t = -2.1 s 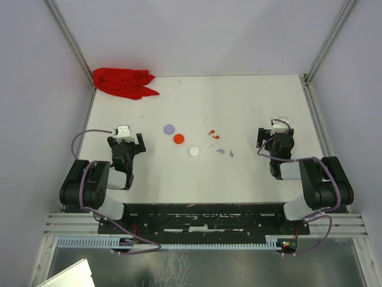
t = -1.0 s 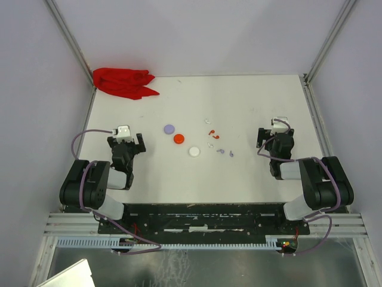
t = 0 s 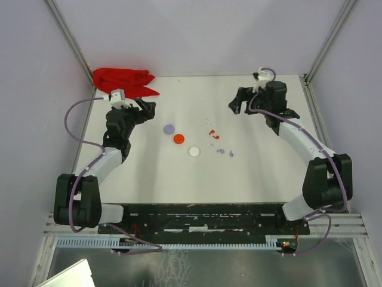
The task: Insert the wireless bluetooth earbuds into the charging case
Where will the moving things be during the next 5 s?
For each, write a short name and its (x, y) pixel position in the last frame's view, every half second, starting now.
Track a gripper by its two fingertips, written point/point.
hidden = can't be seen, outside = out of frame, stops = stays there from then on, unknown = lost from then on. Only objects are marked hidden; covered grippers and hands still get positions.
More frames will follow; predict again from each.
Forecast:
orange charging case: (178, 139) (178, 139) (178, 139) (178, 139) (178, 139) (180, 138) (187, 134) (197, 127) stops
robot's left gripper: (139, 107)/(154, 103) (141, 110)/(155, 105) (139, 118)/(153, 112) (138, 118)/(151, 112) (137, 119)/(151, 113) (138, 119)/(151, 113) (155, 118)/(164, 112) (167, 119)/(174, 113) (175, 121)/(181, 117) (185, 128)/(190, 124) (193, 128)/(195, 126)
robot's right gripper: (228, 105)/(245, 103) (191, 130)/(205, 119) (178, 140)/(189, 128) (176, 143)/(184, 132) (177, 144)/(183, 135) (177, 142)/(182, 135) (189, 126)/(195, 119) (196, 131)/(203, 124) stops

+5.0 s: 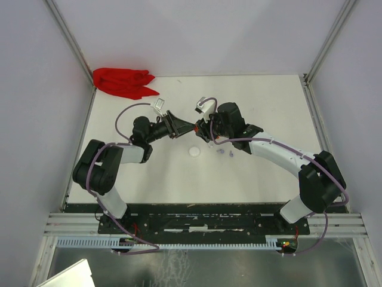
robot's right gripper: (197, 133)/(203, 125) (196, 133)/(203, 126) (196, 134)/(202, 126) (196, 134)/(202, 126) (196, 134)/(202, 126) (195, 135)/(208, 121) (206, 120)/(224, 112) (203, 127)/(219, 121) (201, 129)/(217, 124) stops

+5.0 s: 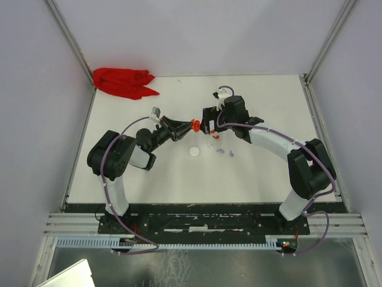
orange charging case: (195, 126) (183, 121) (180, 123) (178, 123) stops
robot's left gripper: (193, 125)/(193, 123) (179, 119)/(178, 117) (179, 123)/(178, 121) (175, 123)/(174, 121) stops
robot's right gripper: (199, 128)/(215, 123) (208, 130)/(225, 127) (202, 128)/(218, 127) (202, 133)/(217, 133) (201, 133)/(216, 133) (198, 130)/(213, 130) (204, 132)/(216, 130) (206, 133)/(214, 130) (208, 132)/(213, 130) (211, 131)/(214, 130) (211, 130)/(213, 129)

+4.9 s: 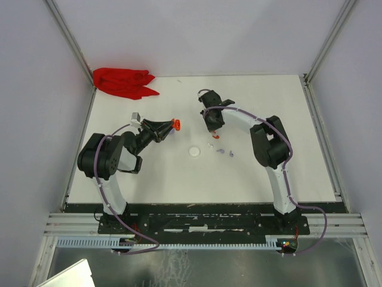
orange charging case: (176, 124) (181, 126) (188, 126) (195, 126) (198, 126) (198, 126) (198, 125) (198, 125) (187, 125) stops
orange earbud: (213, 132) hidden hidden (198, 121) (197, 121) (196, 121) (196, 121) (196, 122) (185, 122) stops
robot's left gripper: (174, 124)/(173, 122) (175, 124)/(174, 122) (188, 126)/(187, 124) (195, 125)/(194, 123) (196, 125)/(195, 123) (196, 124)/(195, 122) (196, 124)/(195, 121) (196, 124)/(195, 121) (182, 124)/(181, 122) stops
robot's right gripper: (211, 130)/(214, 129) (209, 124)/(212, 123) (201, 113)/(202, 112) (198, 118)/(199, 117) (197, 119)/(199, 118) (198, 121)/(199, 120) (198, 122)/(199, 121) (198, 123)/(206, 116) (215, 120)/(228, 118) (222, 140)/(236, 137) (219, 140)/(233, 136)

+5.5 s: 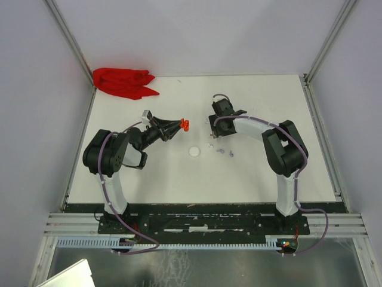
orange charging case: (185, 125) (184, 125) (184, 125) (184, 126) (184, 126) (184, 126) (184, 126) (184, 126) (191, 126) (194, 125) (195, 124)
orange earbud: (183, 123) (183, 123) (182, 123) (182, 124) (182, 124) (182, 124) (182, 124) (182, 124) (189, 123) (193, 122) (194, 122)
orange earbud: (213, 135) (210, 132) (210, 131) (209, 131) (209, 131) (209, 131) (209, 131) hidden (206, 112) (200, 117) (196, 122)
robot's left gripper: (182, 124)/(181, 122) (182, 124)/(181, 122) (181, 124)/(180, 122) (181, 125)/(180, 123) (181, 125)/(180, 123) (181, 125)/(180, 123) (181, 125)/(180, 123) (181, 125)/(180, 123) (187, 126)/(186, 123) (193, 124)/(192, 121) (194, 123)/(193, 121)
robot's right gripper: (217, 135)/(231, 132) (212, 129)/(226, 126) (215, 126)/(226, 124) (206, 127)/(215, 125) (205, 130)/(213, 127) (206, 130)/(212, 128) (208, 130)/(211, 129) (208, 126)/(210, 125) (206, 106)/(208, 104) (197, 117)/(198, 115) (194, 122)/(196, 120)

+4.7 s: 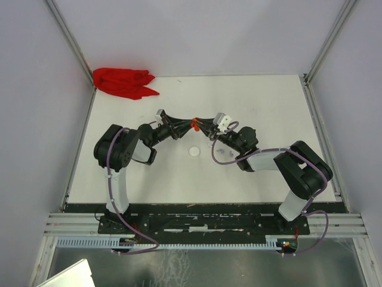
robot's right gripper: (194, 121)/(195, 119) (195, 123)/(196, 121) (196, 123)/(197, 121) (196, 122)/(198, 120) (196, 123)/(198, 121) (195, 126)/(201, 117) (206, 101)/(220, 94) (214, 135)/(228, 129) (204, 134)/(217, 130) (197, 137)/(210, 130) (193, 129)/(207, 120)

